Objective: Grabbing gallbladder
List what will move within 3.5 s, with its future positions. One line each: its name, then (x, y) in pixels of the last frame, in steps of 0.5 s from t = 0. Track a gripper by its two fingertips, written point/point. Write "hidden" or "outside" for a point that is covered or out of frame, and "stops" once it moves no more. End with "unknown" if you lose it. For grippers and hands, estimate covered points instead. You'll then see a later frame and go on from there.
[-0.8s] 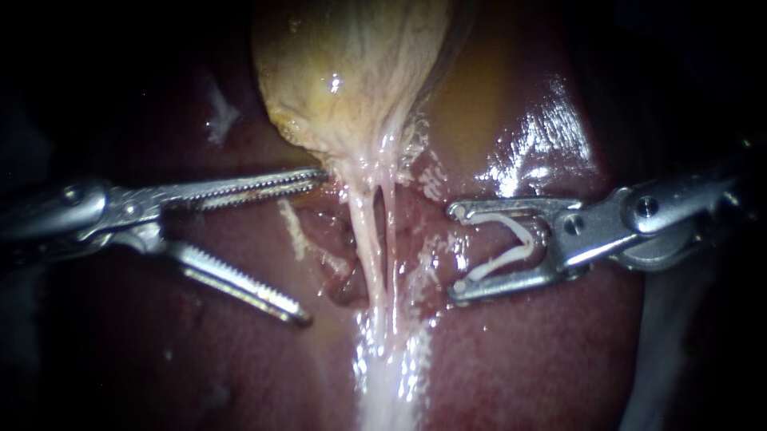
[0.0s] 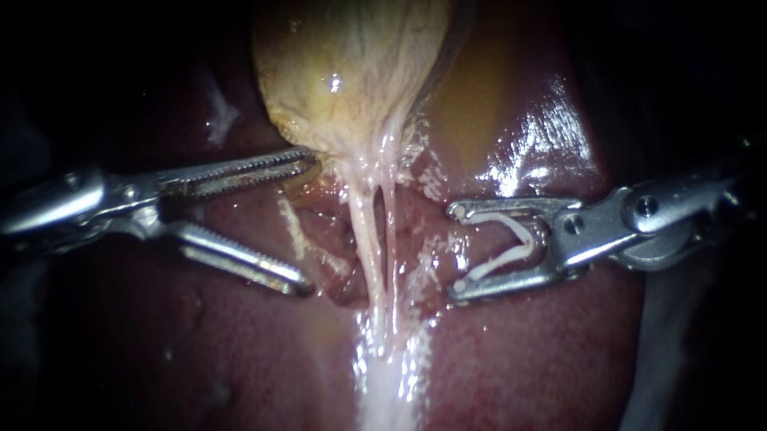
left gripper: (313, 157)/(310, 289) (297, 139)/(303, 248) (308, 144)/(326, 230) (324, 155)/(347, 218) (342, 165)/(359, 192) (342, 166)/(348, 176) (337, 179)/(342, 186) (321, 167)/(325, 174)

